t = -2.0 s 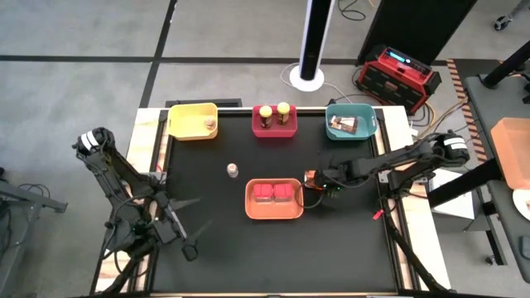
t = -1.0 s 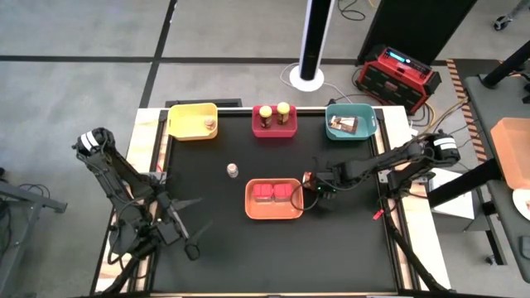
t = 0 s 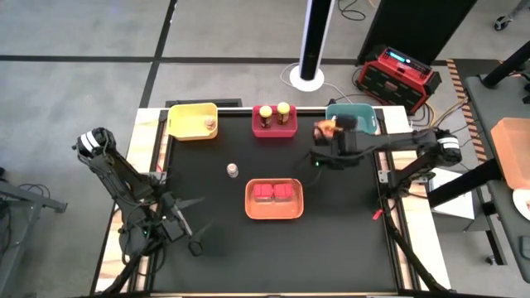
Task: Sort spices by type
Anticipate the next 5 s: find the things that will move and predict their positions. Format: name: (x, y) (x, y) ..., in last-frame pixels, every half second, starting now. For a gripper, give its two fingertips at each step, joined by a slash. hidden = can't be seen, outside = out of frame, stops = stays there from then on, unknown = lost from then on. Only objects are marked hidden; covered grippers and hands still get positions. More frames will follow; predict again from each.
orange and brown spice packet: (326, 128) (341, 127) (356, 126) (362, 127) (362, 129) (362, 129) hidden (362, 129) stops
left gripper: (214, 219)/(205, 198) (221, 219)/(213, 197) (228, 219)/(221, 196) (231, 218)/(224, 196) (232, 218)/(224, 196) (233, 216)/(225, 195) (235, 213)/(227, 193) (235, 197)/(220, 180) (235, 179)/(216, 165) (234, 176)/(219, 161) (233, 177)/(222, 161)
right gripper: (320, 134)/(323, 128) (334, 132)/(337, 127) (348, 131)/(351, 126) (352, 131)/(358, 124) (348, 132)/(359, 124) (339, 132)/(353, 117) (324, 127)/(336, 104) (313, 160)/(326, 133) (307, 170)/(327, 146) (307, 169)/(331, 146) (308, 170)/(333, 147)

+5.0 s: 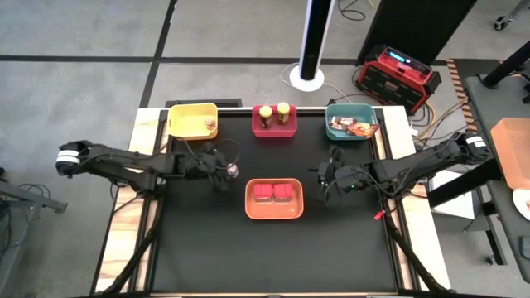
left gripper: (233, 177)/(222, 161) (235, 178)/(227, 161) (235, 178)/(229, 161) (235, 177)/(230, 162) (234, 175)/(232, 167) (234, 174)/(231, 166) (218, 156)/(216, 149) (203, 139)/(200, 132) (197, 131)/(194, 124) stops

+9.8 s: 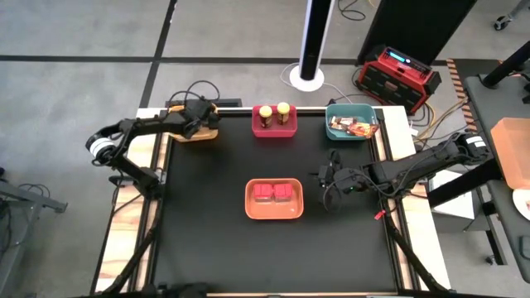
left gripper: (200, 128)/(195, 122) (200, 127)/(193, 123) (200, 128)/(193, 123) (200, 128)/(193, 123) (200, 128)/(192, 122) (201, 128)/(191, 122) (202, 128)/(190, 121) (203, 128)/(188, 121) (208, 131)/(191, 122) (215, 142)/(195, 130) (219, 151)/(190, 135)
right gripper: (308, 173)/(333, 149) (308, 173)/(333, 149) (308, 173)/(333, 149) (308, 173)/(333, 149) (308, 173)/(333, 149) (308, 173)/(333, 149) (308, 173)/(333, 149) (308, 173)/(333, 149) (309, 174)/(333, 150) (305, 179)/(323, 161) (307, 180)/(314, 170)

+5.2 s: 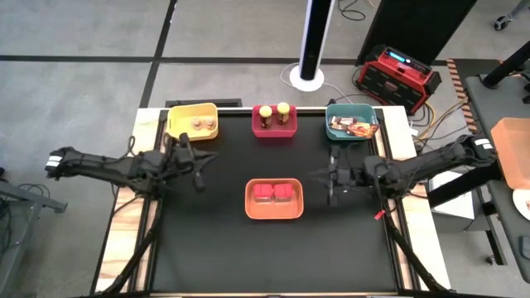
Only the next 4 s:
left gripper: (219, 153)/(185, 134) (209, 154)/(176, 135) (208, 158)/(176, 139) (207, 161)/(177, 142) stops
right gripper: (309, 179)/(311, 171) (325, 179)/(324, 171) (338, 179)/(338, 173) (350, 179)/(350, 174) stops

